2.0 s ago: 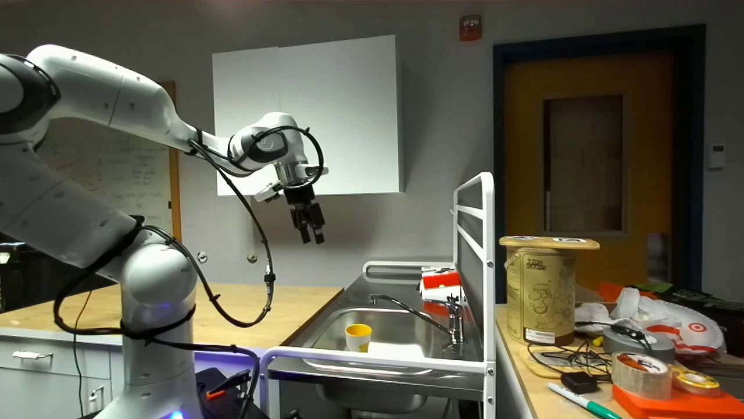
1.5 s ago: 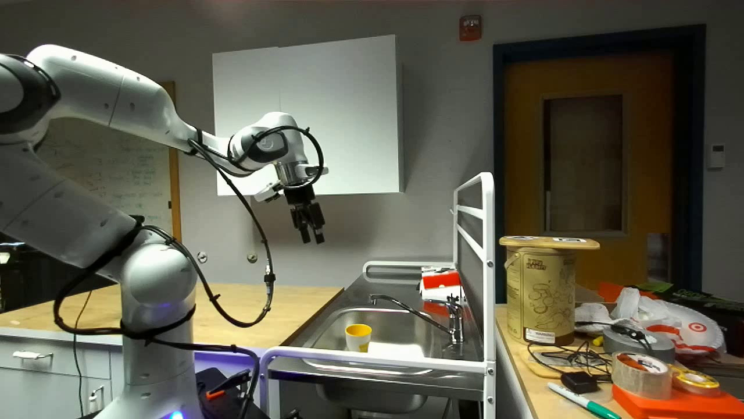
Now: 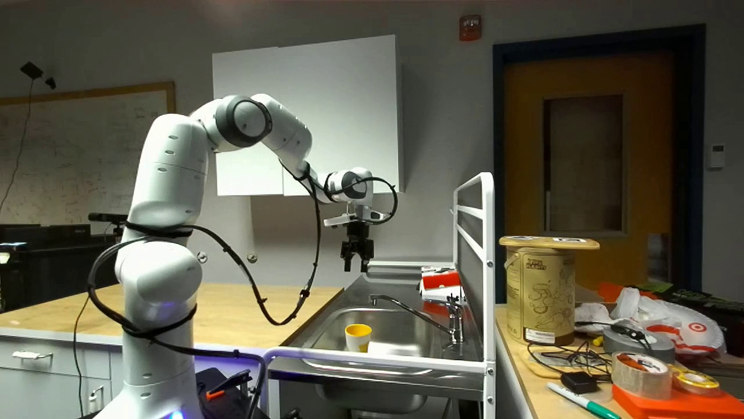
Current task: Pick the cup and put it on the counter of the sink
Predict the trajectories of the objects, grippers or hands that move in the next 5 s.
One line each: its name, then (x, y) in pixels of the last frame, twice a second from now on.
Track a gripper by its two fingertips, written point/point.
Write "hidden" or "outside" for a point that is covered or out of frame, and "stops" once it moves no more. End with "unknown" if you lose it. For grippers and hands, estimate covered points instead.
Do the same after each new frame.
gripper: (364, 271)/(348, 271) (366, 273)/(351, 273) (370, 301)/(354, 294) (364, 343)/(350, 330) (360, 349)/(350, 333) (362, 338)/(355, 326) (359, 330)/(357, 324) (355, 344)/(356, 341) (353, 347)/(354, 346) (355, 342)/(355, 341) (349, 325)/(349, 325)

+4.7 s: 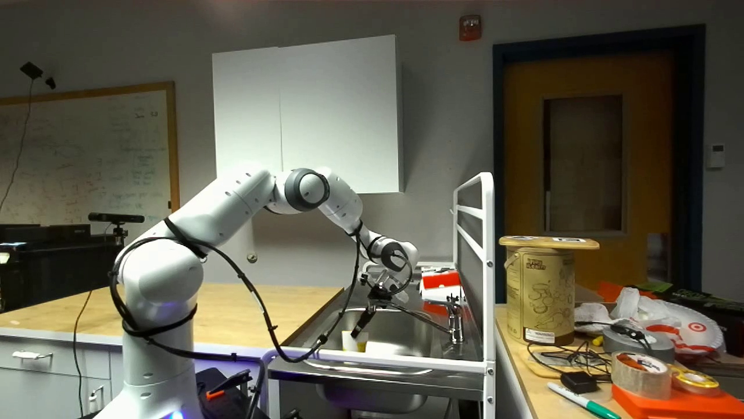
white and yellow cup: (355, 345) (349, 332) (355, 313) (373, 300) (379, 284) (378, 271) (386, 274) (391, 283) (391, 288) (390, 291) (390, 299)
gripper: (353, 337)/(354, 337) (348, 319)/(348, 319) (353, 300)/(352, 300) (371, 290)/(371, 290) (379, 277)/(378, 277) (378, 263)/(377, 262) (385, 268)/(385, 267) (392, 279)/(391, 278) (390, 285)/(390, 285) (388, 288)/(387, 285) (386, 288)/(382, 281)

